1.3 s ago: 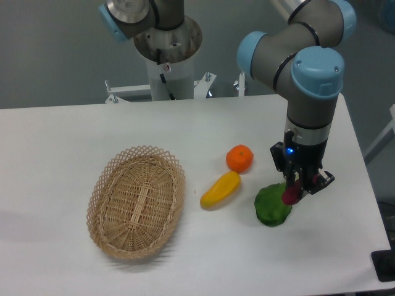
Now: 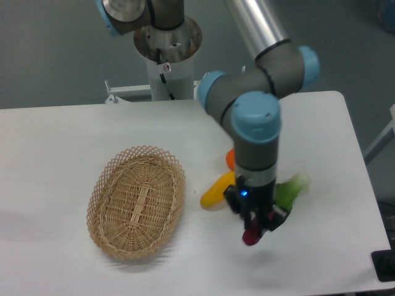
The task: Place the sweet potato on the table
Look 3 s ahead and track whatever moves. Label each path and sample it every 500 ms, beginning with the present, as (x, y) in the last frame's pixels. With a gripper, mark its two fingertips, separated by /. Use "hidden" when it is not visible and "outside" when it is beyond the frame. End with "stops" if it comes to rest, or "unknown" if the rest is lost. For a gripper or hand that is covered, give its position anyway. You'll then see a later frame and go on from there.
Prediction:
purple sweet potato: (255, 231) (225, 250) (208, 259) (205, 260) stops
gripper: (261, 233)/(250, 228) (223, 262)/(212, 258) (207, 268)/(198, 263) (206, 265)/(194, 259) (223, 266)/(191, 253) (297, 241)/(255, 236) (341, 204)/(298, 194)

